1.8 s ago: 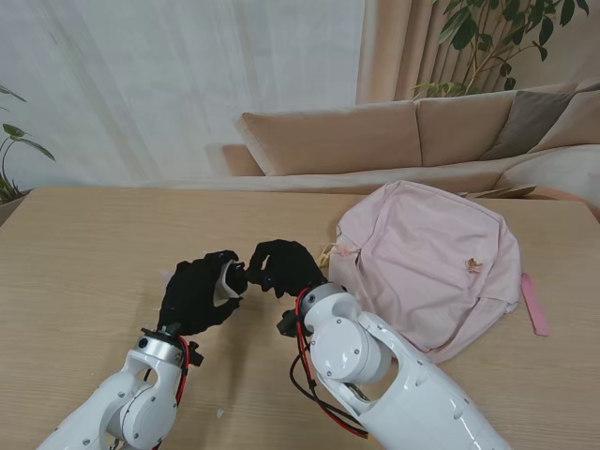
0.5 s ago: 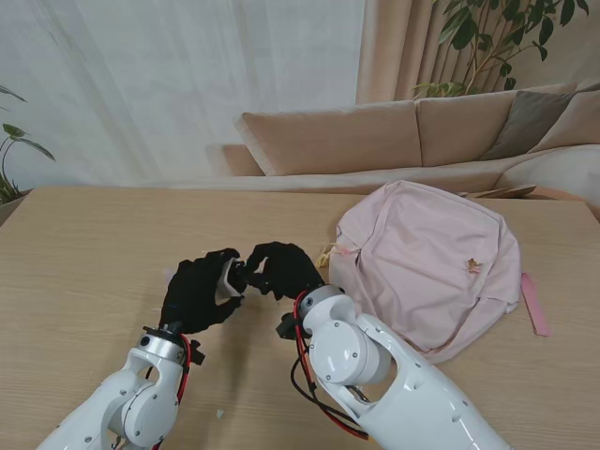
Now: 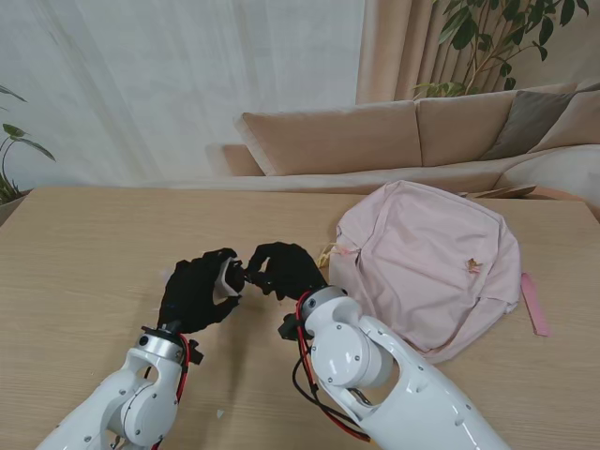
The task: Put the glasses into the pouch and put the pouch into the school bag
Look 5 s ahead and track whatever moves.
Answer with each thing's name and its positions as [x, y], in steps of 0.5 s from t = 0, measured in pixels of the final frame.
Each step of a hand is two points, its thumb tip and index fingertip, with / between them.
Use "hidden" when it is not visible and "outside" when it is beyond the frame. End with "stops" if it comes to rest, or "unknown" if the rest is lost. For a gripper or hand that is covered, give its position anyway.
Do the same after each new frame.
black glasses: [213, 276] [211, 276] [209, 275] [207, 275] [205, 275] [204, 279] [203, 281] [204, 281] [206, 281] [205, 279] [197, 276]
pink school bag: [423, 270] [423, 270] [423, 270] [423, 270] [423, 270] [423, 270] [423, 270] [423, 270] [423, 270] [417, 278] [394, 287]
right black-gloved robot hand: [247, 277]/[247, 271] [244, 279]/[243, 272] [244, 278]/[243, 271] [244, 277]/[243, 271] [254, 277]/[254, 269] [320, 283]/[317, 266] [377, 293]/[372, 267] [399, 329]/[397, 291] [397, 344]/[393, 313] [379, 325]/[377, 310] [331, 317]/[328, 302]

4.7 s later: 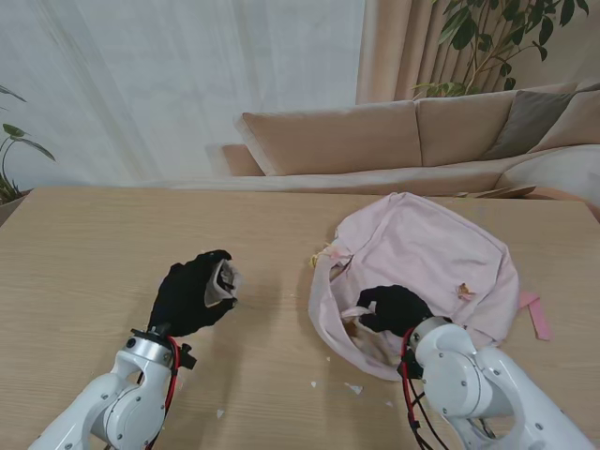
black glasses: [202, 277] [191, 275] [181, 274] [191, 276] [214, 279] [243, 290] [258, 306] [266, 314] [275, 316] [280, 314] [284, 311]
grey glasses pouch: [203, 281] [192, 280] [182, 278] [192, 280] [214, 281] [242, 289] [258, 303] [266, 310] [275, 312] [279, 310] [283, 308]
pink school bag: [412, 284] [378, 290] [345, 296] [339, 299] stops
left black-gloved robot hand: [234, 300]/[230, 256] [224, 298]/[218, 254] [215, 296]/[206, 252] [224, 300]/[218, 255] [244, 305]/[247, 259] [267, 320]/[283, 274] [276, 341]/[303, 300] [280, 348]/[314, 312] [288, 352]/[324, 316] [290, 348]/[324, 314] [295, 344]/[323, 310]
right black-gloved robot hand: [360, 319]/[358, 304] [307, 315]/[303, 301] [257, 311]/[250, 299] [281, 277]/[280, 262] [296, 257]/[296, 241] [300, 256]/[300, 240] [302, 255]/[302, 239] [305, 256]/[305, 240] [307, 256]/[307, 239] [310, 254]/[310, 238] [302, 254]/[301, 237]

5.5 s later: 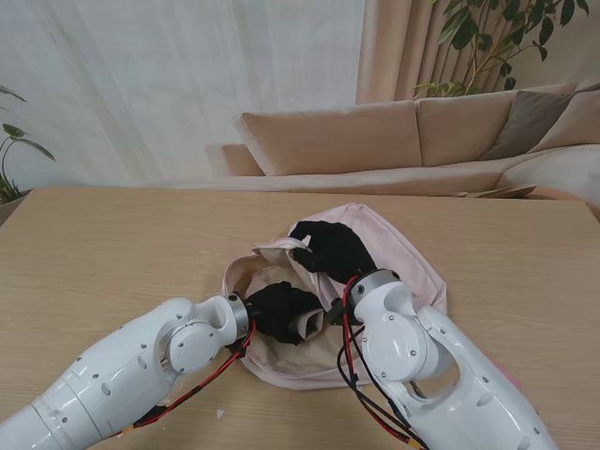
pink school bag: [337, 299] [337, 299] [337, 299] [336, 300] [336, 301] [336, 301] [336, 301] [336, 303] [335, 307] [335, 315] [337, 318]
left black-gloved robot hand: [300, 340]/[321, 306] [305, 344]/[320, 303] [297, 336]/[313, 292] [260, 315]/[274, 272] [232, 301]/[241, 256] [226, 305]/[241, 262] [220, 315]/[252, 285] [226, 321]/[251, 307] [235, 330]/[247, 328] [248, 353]/[260, 350] [256, 360]/[269, 357]
right black-gloved robot hand: [292, 253]/[291, 236] [294, 254]/[292, 238] [299, 251]/[299, 235] [282, 263]/[282, 247] [260, 288]/[258, 274] [251, 313]/[250, 292] [281, 315]/[283, 286] [311, 313]/[314, 292] [322, 308]/[324, 294] [310, 288]/[309, 276] [325, 282]/[325, 262]

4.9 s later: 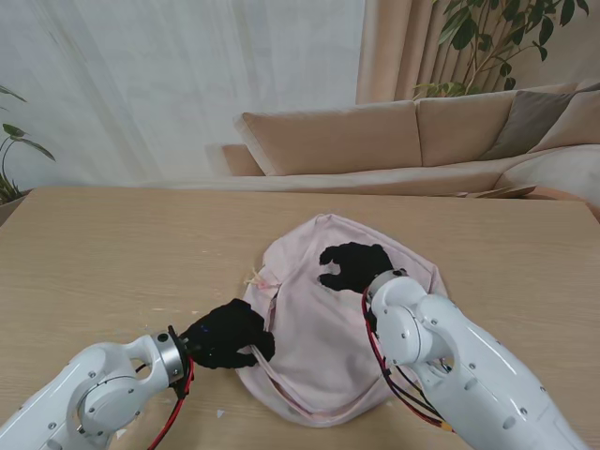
left black-gloved robot hand: [256, 360]/[269, 357] [257, 358]/[269, 356] [254, 359]/[267, 355] [260, 367]/[278, 346] [236, 325]/[252, 296] [230, 305]/[242, 280] [234, 299]/[241, 280] [238, 292]/[241, 280] stops
right black-gloved robot hand: [320, 278]/[321, 261] [345, 296]/[343, 269] [322, 288]/[319, 268] [308, 278]/[304, 260] [306, 280]/[299, 261] [305, 286]/[297, 267] [304, 292]/[295, 272] [303, 298]/[293, 278] [303, 299]/[291, 282] [304, 302]/[287, 291] [291, 299]/[282, 288]

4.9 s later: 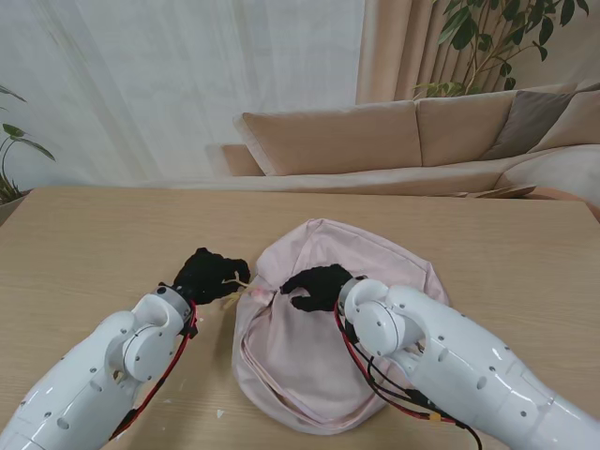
pink school bag: [336, 324] [334, 324] [333, 318] [334, 315] [334, 315] [334, 315] [334, 315] [335, 314] stops
left black-gloved robot hand: [237, 286]/[246, 279] [235, 298]/[242, 293] [224, 310]/[231, 306] [216, 337]/[221, 332] [212, 332]/[217, 327] [211, 322]/[218, 317] [211, 321]/[218, 316] [212, 325]/[219, 321] [213, 330]/[220, 326] [211, 326]/[219, 322] [212, 323]/[219, 318]
right black-gloved robot hand: [292, 301]/[281, 290] [289, 290]/[284, 282] [290, 278]/[286, 271] [295, 268]/[292, 260] [300, 257]/[299, 246] [285, 280]/[268, 258] [263, 303]/[239, 288] [259, 286]/[251, 281] [269, 268]/[260, 260] [270, 287]/[241, 267] [261, 287]/[252, 280]

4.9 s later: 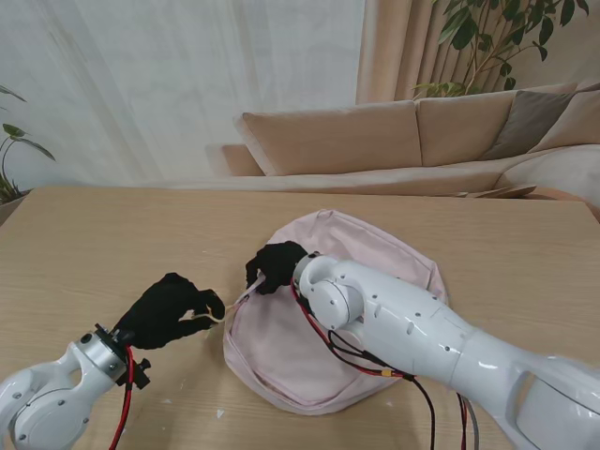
pink school bag: [333, 311] [344, 303] [353, 298] [354, 296] [353, 297] [352, 301] [318, 315] stops
left black-gloved robot hand: [212, 322]/[219, 317] [212, 330]/[219, 326] [211, 331]/[218, 327] [212, 321]/[218, 318] [214, 311]/[220, 307] [214, 305]/[220, 301] [218, 291]/[224, 287] [209, 301]/[215, 297] [206, 313]/[212, 309] stops
right black-gloved robot hand: [259, 290]/[248, 284] [274, 270]/[268, 261] [290, 256]/[287, 247] [307, 268]/[301, 256] [345, 299]/[335, 278] [333, 336]/[328, 323] [280, 337]/[278, 329] [278, 311]/[266, 302] [278, 308]/[263, 300] [276, 294]/[266, 285] [278, 279]/[271, 269]

